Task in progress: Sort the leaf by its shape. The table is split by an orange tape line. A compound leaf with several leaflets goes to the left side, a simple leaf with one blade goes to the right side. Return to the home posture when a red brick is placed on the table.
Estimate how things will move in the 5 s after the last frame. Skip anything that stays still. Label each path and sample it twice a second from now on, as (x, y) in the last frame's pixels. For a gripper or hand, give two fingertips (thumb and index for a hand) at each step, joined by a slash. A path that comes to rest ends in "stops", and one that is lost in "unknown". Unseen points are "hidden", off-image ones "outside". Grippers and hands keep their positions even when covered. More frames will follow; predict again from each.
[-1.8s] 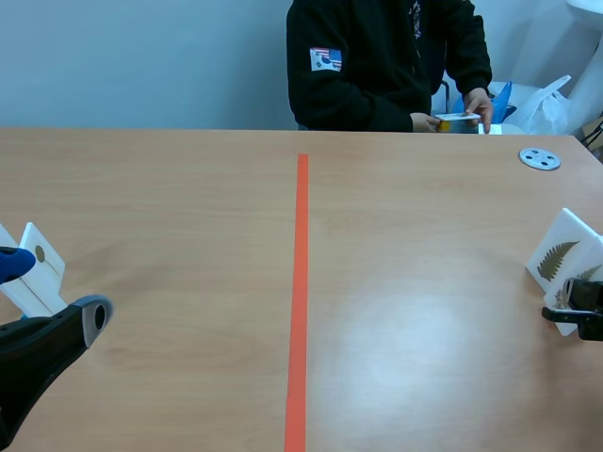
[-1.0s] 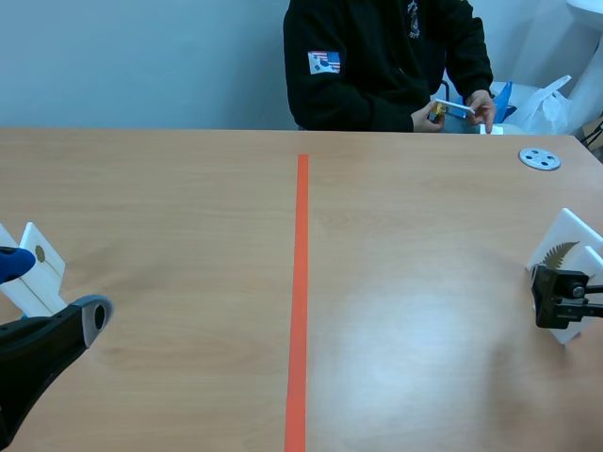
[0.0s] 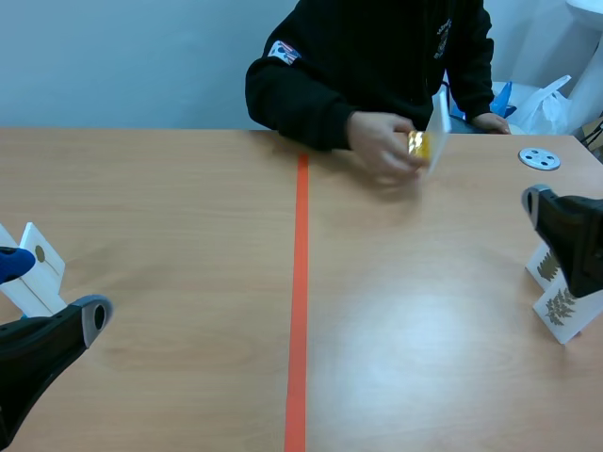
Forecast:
ginkgo leaf card: (436, 132) (387, 194) (339, 256) (300, 305) (300, 305) (300, 305) (300, 305) (300, 309) (302, 317) (206, 300) (109, 282)
card with small leafy sprig: hidden hidden hidden hidden hidden (433, 111) (433, 117) (434, 123) stops
hand on the left: (413, 126)/(422, 162) (378, 186)/(362, 213) (343, 246)/(302, 265) (326, 283)/(256, 295) (391, 172)/(356, 180) (424, 115)/(426, 125) (423, 119)/(423, 130) (421, 121)/(416, 132) stops
hand on the right: (489, 128)/(509, 133) (489, 129)/(509, 133) (488, 129)/(509, 133) (488, 130)/(509, 134) (486, 131)/(503, 133) (464, 115)/(465, 123) outside outside outside outside (442, 61)/(456, 80)
robot's left gripper: (28, 263)/(98, 299) (28, 263)/(98, 299) (28, 263)/(98, 299) (67, 259)/(136, 311) (154, 269)/(212, 332) (211, 281)/(261, 331) (260, 279)/(306, 330) (277, 294)/(294, 312) (294, 318)/(295, 318) (262, 277)/(263, 278) (101, 287)/(101, 287)
robot's right gripper: (528, 195)/outside (403, 258)/(487, 219) (406, 256)/(490, 218) (407, 258)/(491, 219) (407, 258)/(492, 218) (418, 252)/(505, 213) (418, 252)/(505, 213) (418, 252)/(505, 213) (418, 252)/(505, 213) (420, 251)/(506, 213) (471, 227)/(564, 190)

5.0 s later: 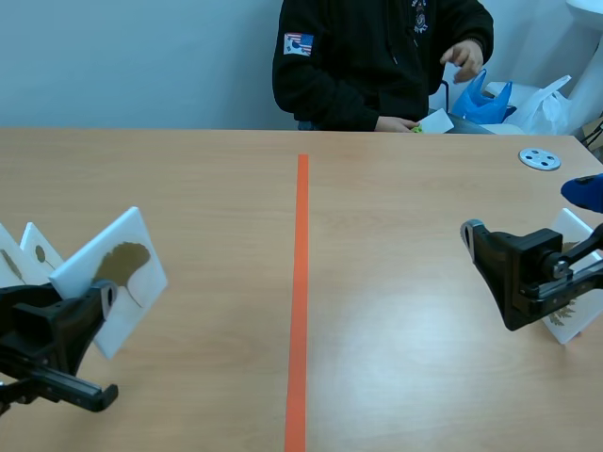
ginkgo leaf card: (109, 282) (62, 323) (52, 333) stops
card with small leafy sprig: (434, 124) (436, 120) (437, 121) (437, 122) (435, 126) (418, 119) (370, 167) (296, 388) stops
hand on the left: (418, 124)/(414, 133) (417, 124)/(414, 133) (419, 124)/(419, 132) (422, 125)/(425, 131) (422, 125)/(426, 130) (410, 118)/(414, 134) (368, 171)/(369, 195) (317, 367)/(267, 381) (343, 270)/(278, 279) (378, 163)/(350, 177) (408, 141)/(404, 151)
hand on the right: (442, 61)/(456, 80) (447, 104)/(454, 123) (448, 112)/(453, 132) (446, 111)/(452, 131) (436, 113)/(456, 131) (439, 114)/(447, 129) (435, 126)/(447, 131) (440, 130)/(450, 133) (438, 128)/(451, 132) (453, 119)/(464, 124) (484, 102)/(490, 107)
robot's left gripper: (101, 287)/(101, 287) (46, 335)/(46, 335) (45, 341)/(46, 341) outside/(80, 330) outside/(99, 221) (93, 239)/(179, 285) (93, 252)/(173, 301) stops
robot's right gripper: (471, 227)/(564, 190) (471, 227)/(564, 190) (471, 227)/(564, 190) (471, 227)/(564, 190) (471, 227)/(564, 190) (478, 265)/(573, 231) (473, 269)/(569, 238) (466, 273)/(559, 238) (417, 281)/(497, 225) (349, 347)/(409, 283) (293, 420)/(337, 331)

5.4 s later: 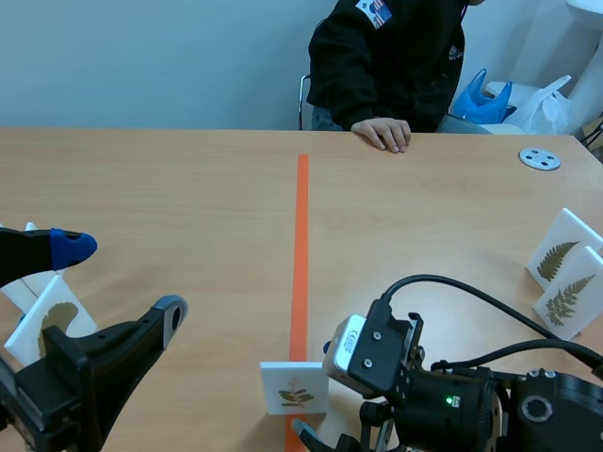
card with small leafy sprig: (295, 388) (295, 388) (284, 335) (352, 278) (471, 218) (521, 222) (523, 269) (526, 316) (511, 322) stops
red and green brick stack: hidden hidden (546, 81) hidden hidden hidden hidden hidden hidden hidden (450, 92)
hand on the left: (409, 141)/(404, 151) (414, 123)/(405, 134) (451, 47)/(446, 57) outside outside outside outside outside outside (441, 131)/(433, 136) (455, 79)/(459, 99)
hand on the right: outside (451, 83)/(452, 96) (511, 76)/(524, 80) outside outside outside outside outside outside (449, 132)/(460, 134) (458, 130)/(468, 133)
robot's left gripper: (91, 250)/(172, 299) (91, 250)/(172, 299) (91, 250)/(172, 299) (91, 250)/(172, 299) (91, 250)/(171, 303) (82, 280)/(158, 329) (81, 282)/(157, 330) (82, 269)/(158, 316) (82, 269)/(158, 316) (82, 269)/(158, 316) (87, 273)/(161, 317)
robot's right gripper: (298, 422)/(326, 355) (290, 395)/(302, 368) (283, 368)/(285, 363) (327, 283)/(330, 278) (470, 212)/(475, 209) (519, 229)/(523, 227) (523, 288)/(527, 287) (523, 310)/(527, 310) (491, 299)/(560, 296) (528, 187)/outside (498, 256)/(590, 209)

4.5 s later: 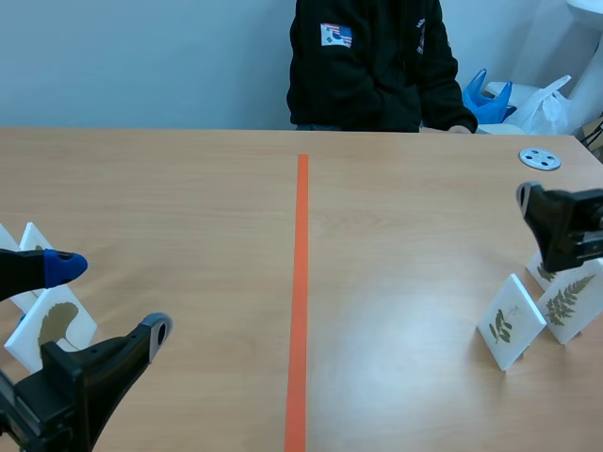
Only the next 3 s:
red and green brick stack: hidden (450, 92) (369, 170) (330, 267) (292, 310) (294, 321) (292, 322)
hand on the left: (441, 131)/(433, 136) (455, 79)/(459, 99) (381, 147)/(358, 177) (355, 276)/(335, 260) (325, 328)/(296, 301) (340, 318)/(282, 292) (358, 239)/(263, 246)
robot's left gripper: (82, 269)/(158, 316) (87, 273)/(161, 317) (92, 279)/(163, 322) stops
robot's right gripper: (528, 187)/outside (498, 256)/(590, 209) (404, 295)/(490, 248) (413, 288)/(502, 243) stops

